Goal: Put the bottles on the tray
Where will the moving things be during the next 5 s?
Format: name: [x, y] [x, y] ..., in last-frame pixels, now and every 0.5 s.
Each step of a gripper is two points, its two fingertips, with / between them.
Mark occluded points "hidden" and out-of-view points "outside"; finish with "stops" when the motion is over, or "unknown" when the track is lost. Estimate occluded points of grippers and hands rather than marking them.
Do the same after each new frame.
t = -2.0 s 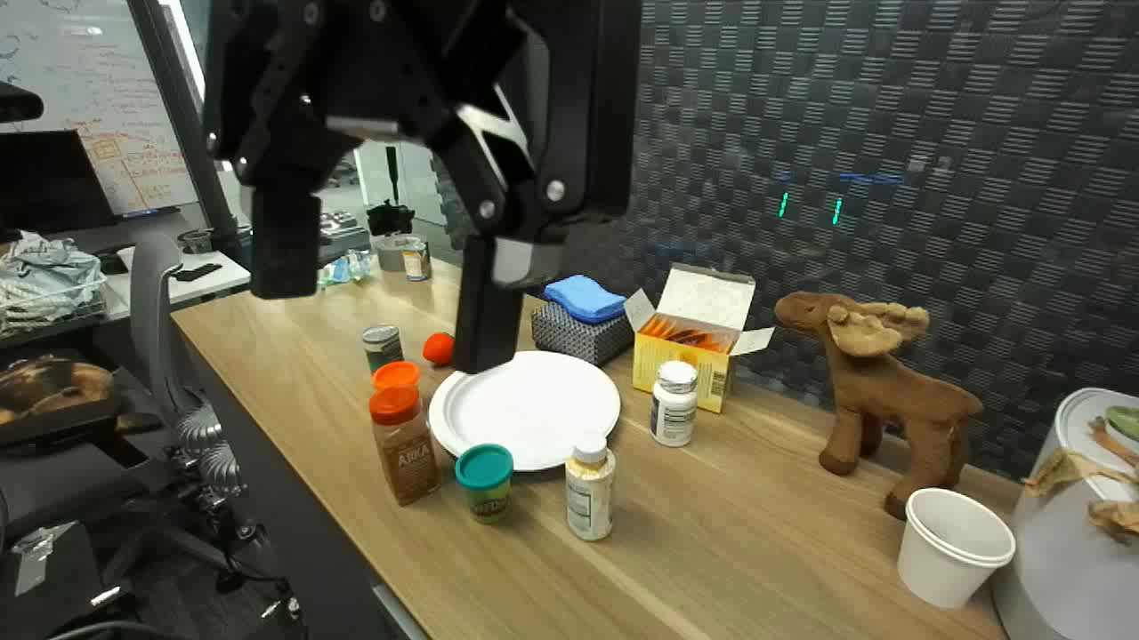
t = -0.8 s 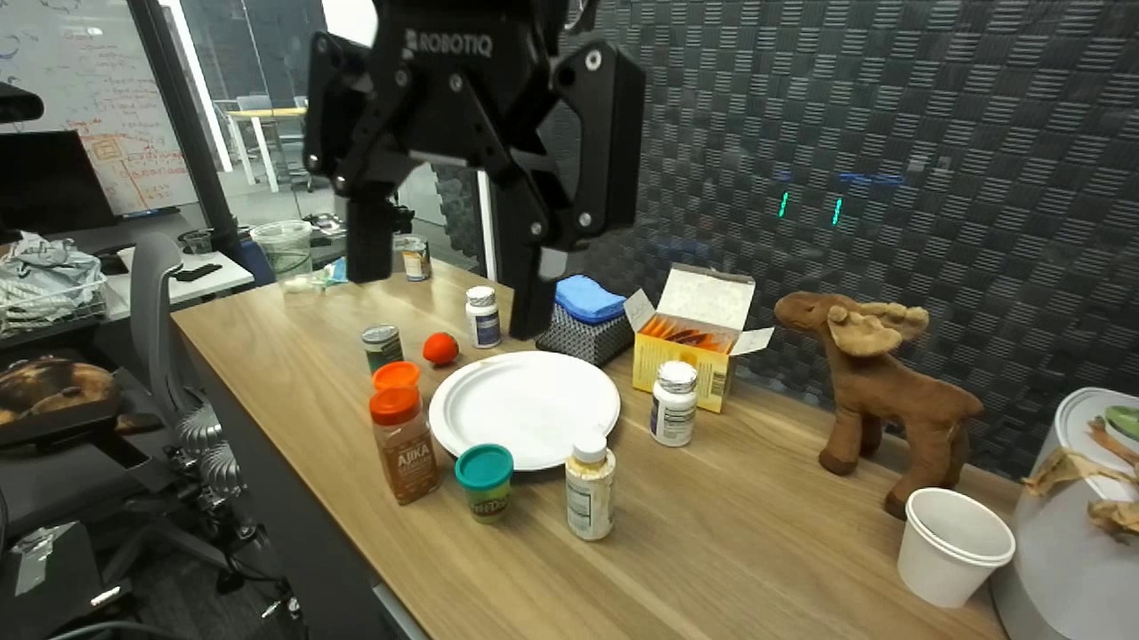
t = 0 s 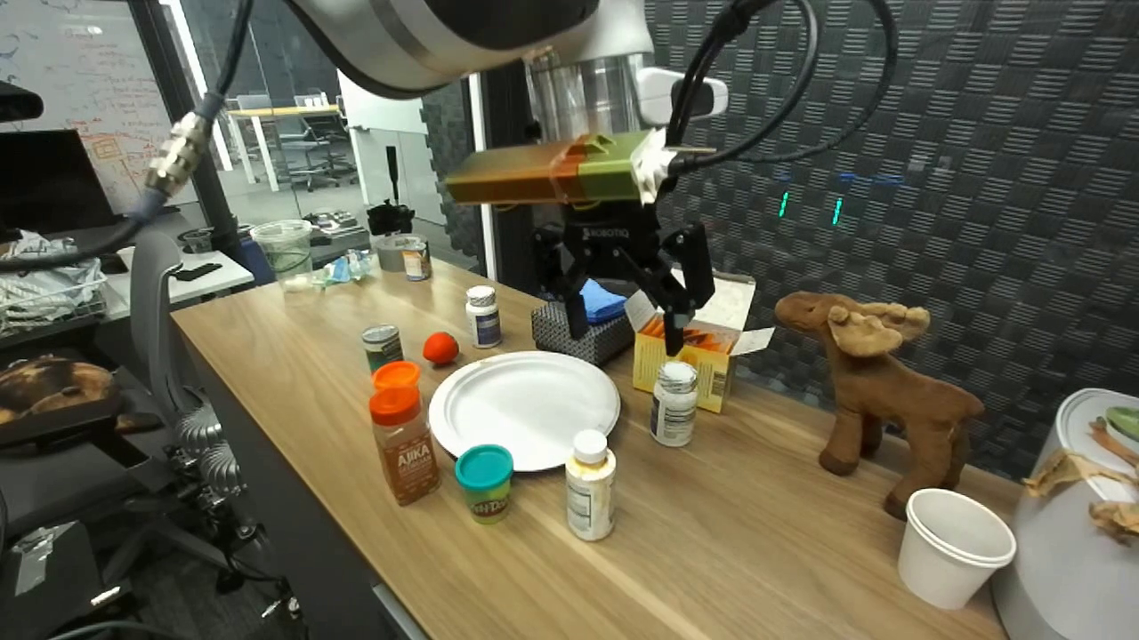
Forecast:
white pill bottle: [673, 404] [673, 404] [673, 404] [673, 404] [671, 399] [658, 364] [591, 352] [552, 367] [545, 366] [557, 363] [561, 361]
gripper: [675, 352]/[585, 340] [692, 385]/[608, 371] [707, 381]/[627, 367] [714, 394]/[635, 376] [700, 396]/[656, 386] [699, 358]/[660, 351] [594, 340]/[557, 334] [551, 362]/[517, 357] [562, 350]/[529, 346] [574, 351]/[543, 346] [584, 352]/[543, 346]

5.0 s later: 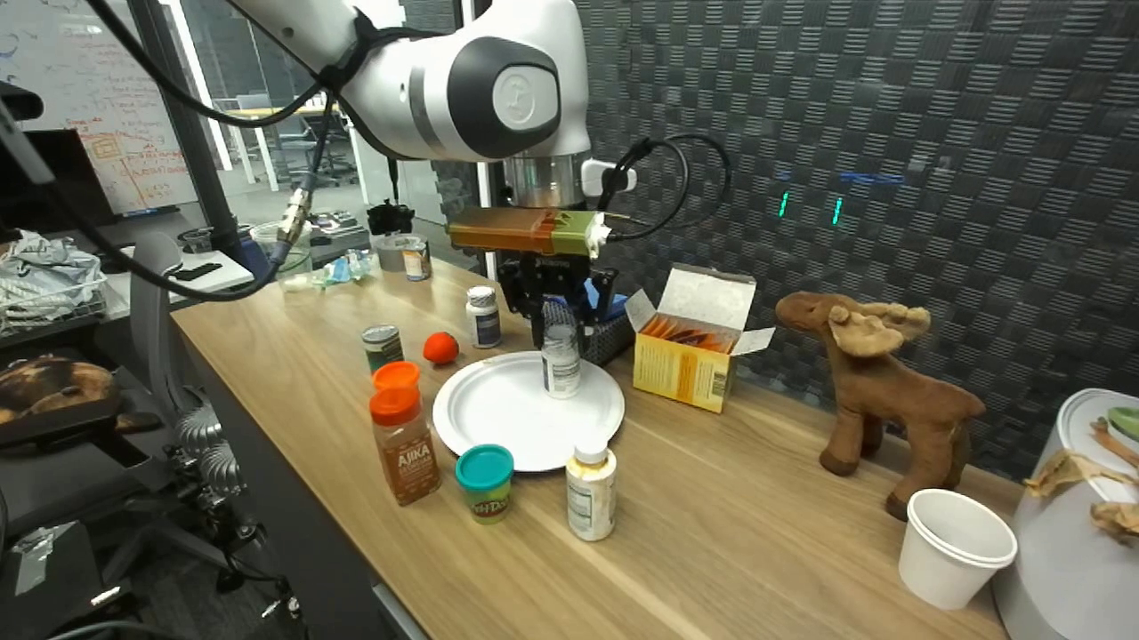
pale yellow bottle with white cap: [589, 487] [589, 487] [589, 487] [589, 487] [589, 487] [589, 487] [595, 483] [587, 406] [533, 380] [545, 389] [562, 388]
gripper: [584, 352]/[543, 346] [614, 311]/[544, 305] [683, 345]/[593, 324] [647, 462]/[558, 418] [631, 481]/[546, 434] [640, 466]/[573, 433] [623, 461]/[595, 448] [621, 379]/[593, 371] [549, 342]/[525, 338] [562, 365]/[539, 361] [587, 351]/[564, 348]

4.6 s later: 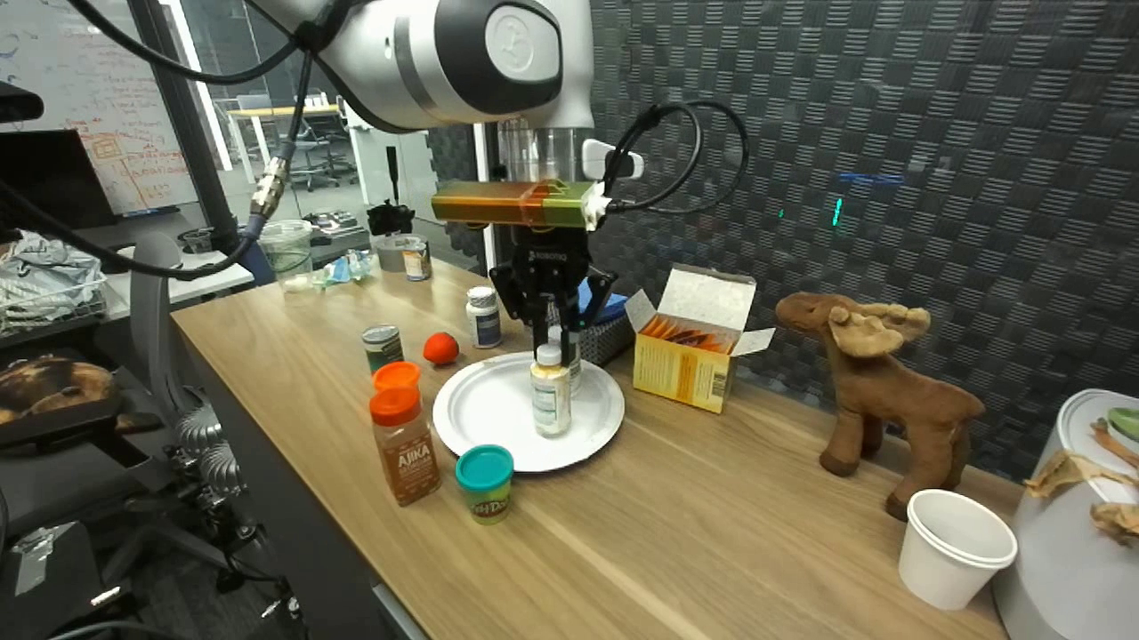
pale yellow bottle with white cap: [550, 391] [565, 387] [580, 383] [582, 382] [582, 382] [582, 382] [582, 382] hidden [582, 382] stops
gripper: [568, 363]/[545, 359] [591, 350]/[568, 347] [600, 357]/[576, 353] [608, 357]/[578, 352] [633, 325]/[562, 316] [637, 311]/[561, 292] [594, 416]/[526, 367] [536, 482]/[482, 418] [498, 517]/[450, 450] [488, 505]/[440, 443] [490, 506]/[442, 445]

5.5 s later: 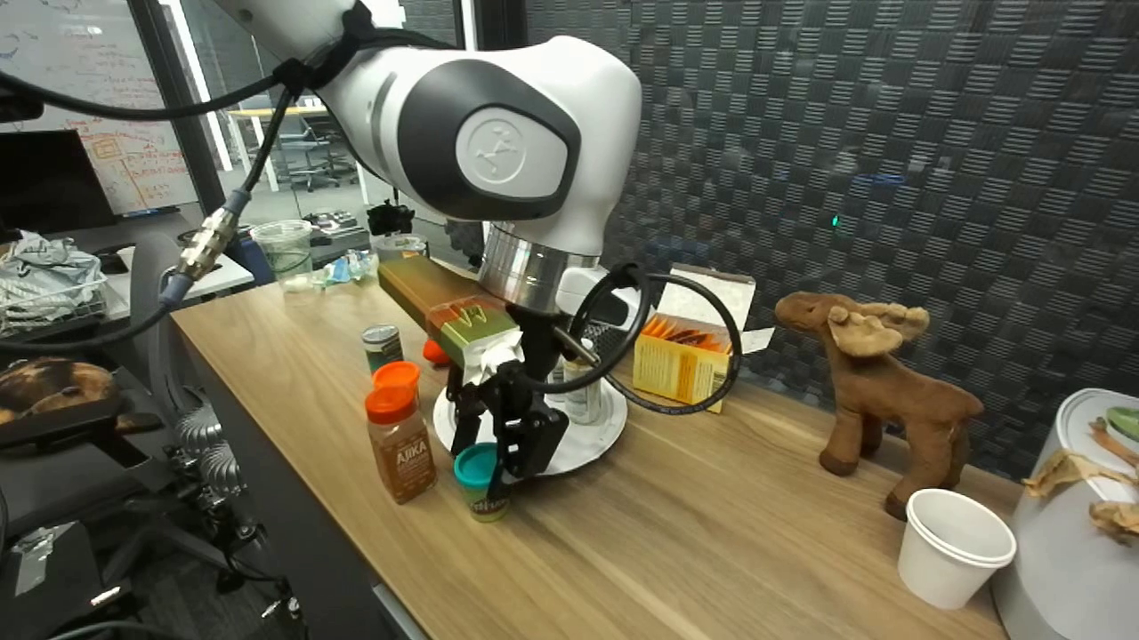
Play-Doh tub with teal lid: [484, 480] [495, 473] [509, 445] [507, 435] [510, 431] [528, 422] [549, 407] [552, 407] [562, 408] [571, 409] [571, 409]
gripper: [498, 500]/[461, 456] [510, 494]/[483, 462] [529, 444]/[496, 420] [521, 449]/[487, 425] [529, 437]/[491, 416] [547, 428]/[508, 413] [569, 406]/[529, 393] [572, 410]/[532, 397] [584, 411]/[545, 398] [600, 410]/[544, 393] [601, 382]/[528, 361]

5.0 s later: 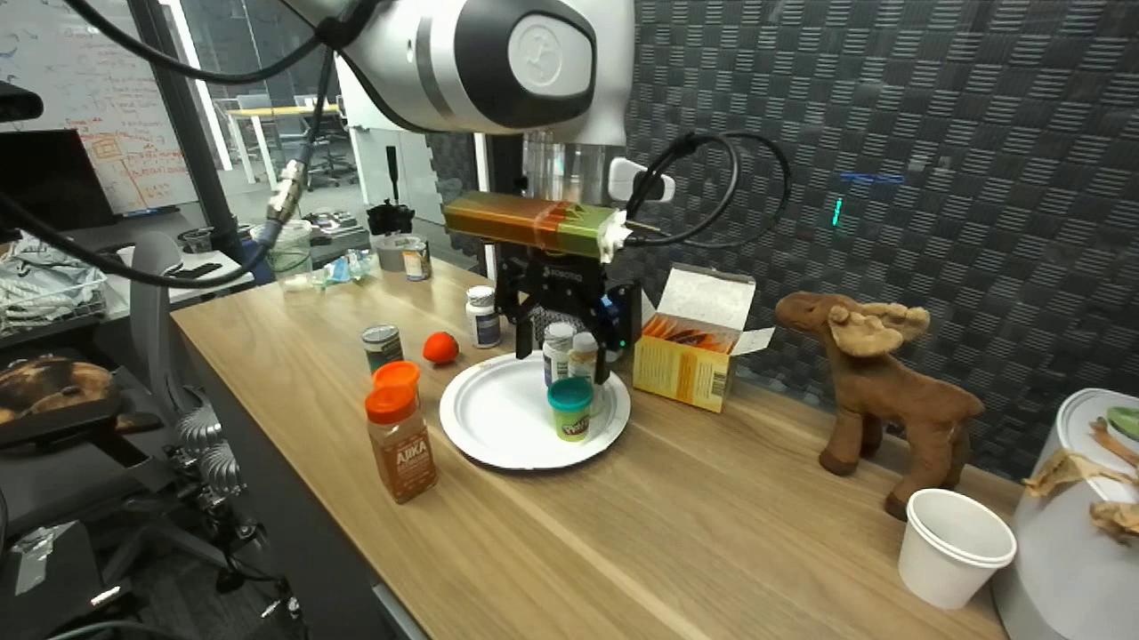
Ajika spice bottle with red cap: [400, 444] [400, 444] [400, 444] [400, 444] [400, 444] [400, 444] [407, 441] [402, 406] [417, 377] [453, 372] [487, 369]
gripper: [601, 382]/[528, 361] [539, 379]/[471, 349] [452, 390]/[390, 362] [402, 417]/[342, 388] [399, 428]/[339, 398] [406, 428]/[362, 405] [413, 419]/[381, 404] [395, 393]/[362, 380] [427, 333]/[392, 325] [472, 351]/[437, 343] [511, 336]/[477, 330]

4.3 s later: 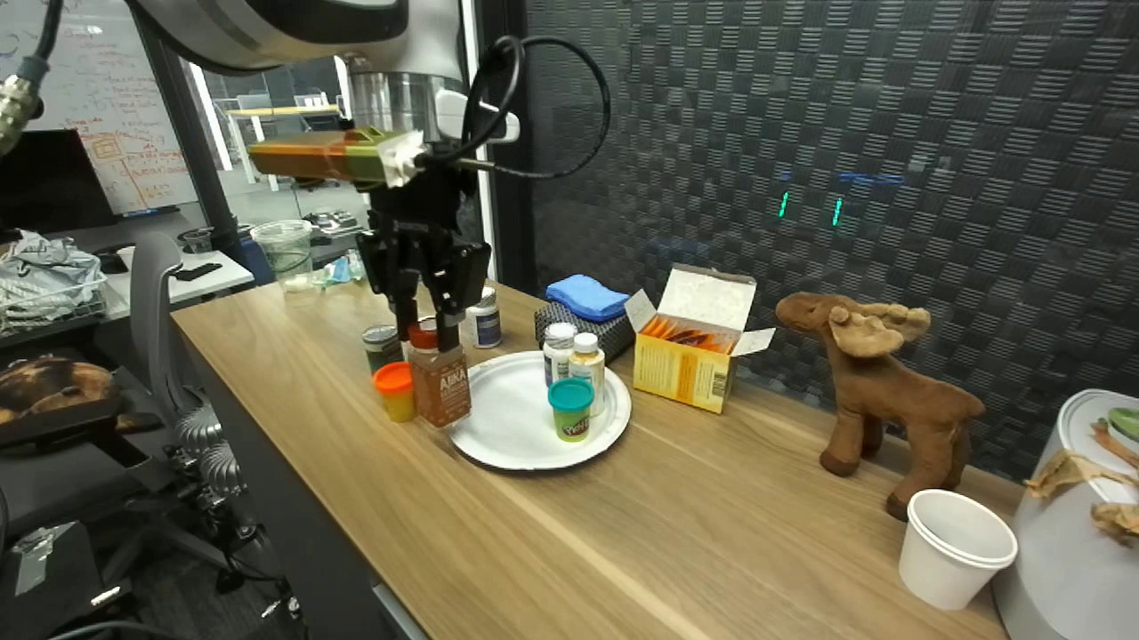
Ajika spice bottle with red cap: [438, 373] [471, 371] [505, 368] [535, 367] [554, 370] stops
gripper: [448, 347]/[413, 339] [499, 338]/[465, 331] [519, 347]/[485, 340] [548, 343]/[514, 338] [566, 345]/[530, 341] [581, 337]/[519, 331] [555, 276]/[486, 275] [495, 255]/[433, 255] [472, 289]/[416, 285] [477, 295]/[424, 289] [494, 289]/[443, 284]

